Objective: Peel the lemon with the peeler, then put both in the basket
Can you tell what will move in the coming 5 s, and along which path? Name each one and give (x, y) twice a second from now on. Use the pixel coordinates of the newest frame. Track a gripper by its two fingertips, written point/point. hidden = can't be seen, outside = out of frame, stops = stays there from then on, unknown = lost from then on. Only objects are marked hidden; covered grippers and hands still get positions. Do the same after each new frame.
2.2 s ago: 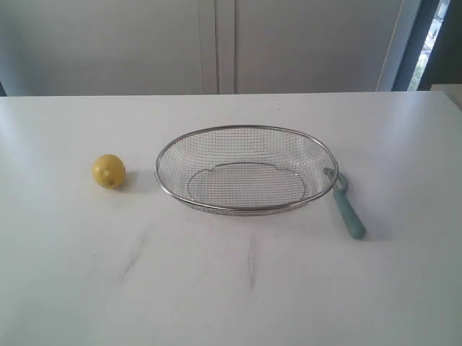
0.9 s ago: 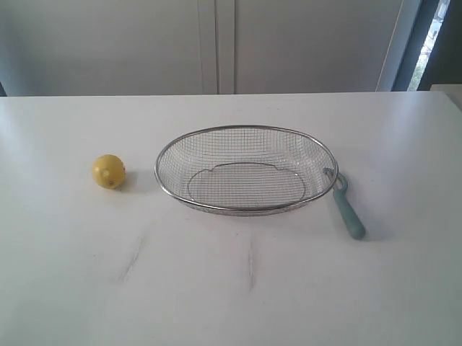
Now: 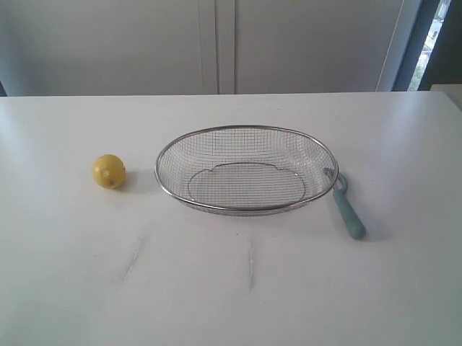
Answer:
teal peeler: (345, 204) (345, 204) (345, 204) (345, 204) (345, 204) (345, 204) (345, 204) (345, 204) (343, 204) (348, 210) (365, 188)
robot's right gripper: outside outside (411, 119)/(411, 119) (382, 180)/(382, 180) (356, 191)/(359, 191) (334, 200)/(365, 193) (331, 210)/(361, 203) (328, 222)/(358, 214) (332, 221)/(354, 217) (340, 229)/(356, 227) (353, 214)/(371, 212)

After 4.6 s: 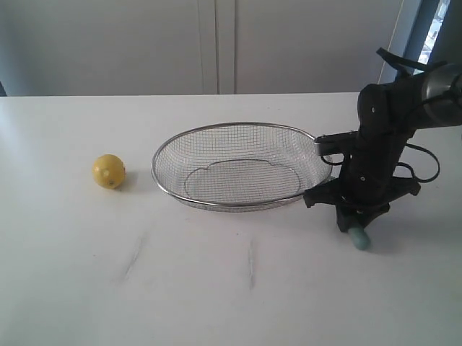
teal peeler: (349, 212) (369, 182) (392, 155) (421, 141) (424, 145) (428, 150) stops
robot's left gripper: outside outside outside outside outside outside outside outside outside outside (69, 118)/(71, 118)
robot's right gripper: (342, 229)/(359, 227) (357, 209)/(375, 206) (382, 164)/(403, 162) (415, 171)/(438, 168) (420, 176)/(444, 172) stops

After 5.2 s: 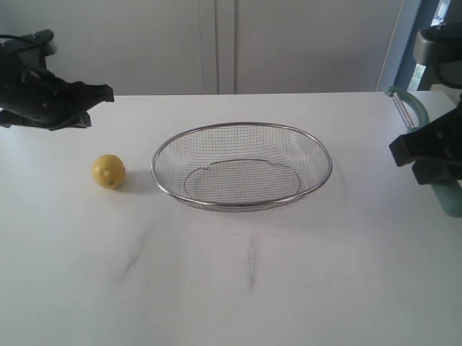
yellow lemon: (109, 172) (109, 172) (109, 172) (109, 172) (110, 173) (85, 160) (65, 161) (85, 209) (108, 234) (114, 212) (121, 191)
teal peeler: (430, 152) (430, 152) (430, 152) (430, 152) (430, 152) (430, 152) (430, 152) (430, 152) (408, 162) (354, 185) (299, 209)
robot's left gripper: (88, 123)/(91, 122) (73, 160)/(118, 137) (92, 174)/(137, 157) (94, 178)/(139, 163) (97, 176)/(133, 167) (71, 145)/(111, 147) (39, 126)/(84, 149) (97, 179)/(115, 251) (116, 198)/(125, 284) (111, 174)/(128, 253) (114, 150)/(139, 215)
robot's right gripper: (420, 176)/(444, 172) (420, 176)/(444, 172) (420, 176)/(444, 172) (420, 176)/(444, 172) (420, 176)/(444, 172) (420, 176)/(444, 172) (420, 176)/(444, 172) (420, 176)/(444, 172) (417, 169)/(441, 165) (353, 167)/(373, 165) (288, 231)/(303, 230)

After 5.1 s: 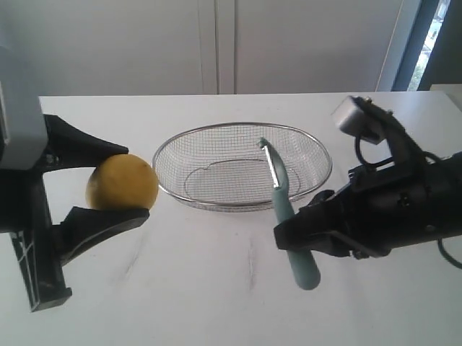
yellow lemon: (122, 187) (127, 187) (131, 187) (133, 189) (135, 191) (136, 192) (136, 192) (136, 192) (136, 192) (136, 194) (137, 196)
teal peeler: (288, 214) (216, 239) (173, 254) (173, 252) (172, 251) (177, 240) (192, 201) (236, 179) (245, 213) (209, 252) (176, 252)
robot's left gripper: (122, 154)/(147, 215) (129, 155)/(154, 214) (133, 160)/(156, 219) (135, 164)/(159, 218) (135, 163)/(160, 216) (135, 163)/(160, 216) (135, 162)/(160, 216) (135, 162)/(160, 216) (135, 162)/(160, 216) (135, 163)/(160, 217) (136, 166)/(161, 219)
robot's right gripper: (275, 238)/(291, 237) (188, 284)/(204, 284) (151, 281)/(166, 281) (152, 280)/(167, 280) (157, 274)/(173, 274) (159, 268)/(175, 268) (172, 231)/(189, 230) (226, 201)/(245, 197) (264, 249)/(282, 246) (186, 275)/(202, 274) (161, 272)/(176, 274)

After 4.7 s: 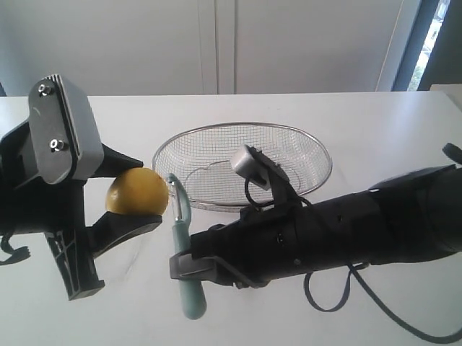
teal peeler: (184, 247) (171, 256) (174, 245) (188, 220) (202, 195) (240, 212) (285, 241) (234, 249) (185, 253) (170, 248) (183, 225)
robot's right gripper: (170, 271)/(186, 272) (153, 279)/(169, 280) (156, 273)/(171, 273) (168, 252)/(183, 253) (180, 229)/(196, 226) (292, 208)/(310, 196) (285, 259)/(304, 257) (224, 272)/(243, 272) (167, 285)/(188, 283) (153, 277)/(175, 273) (169, 249)/(189, 247)

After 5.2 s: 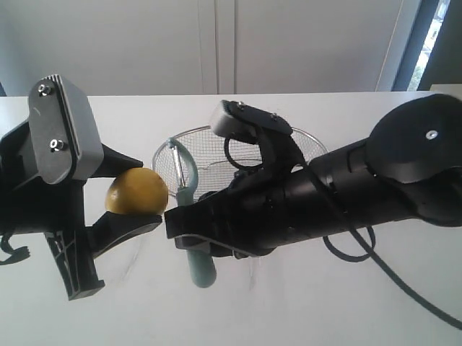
teal peeler: (190, 213) (229, 168) (258, 178) (264, 221) (200, 243) (174, 249) (177, 231) (184, 211) (248, 171) (327, 125) (406, 79)
robot's right gripper: (176, 239)/(197, 237) (209, 217)/(229, 205) (285, 228)/(305, 212) (261, 260)/(280, 251) (167, 283)/(185, 280) (158, 278)/(176, 275) (163, 261)/(181, 258) (168, 245)/(187, 241) (210, 194)/(230, 181) (351, 147)/(368, 127) (371, 143)/(392, 116)

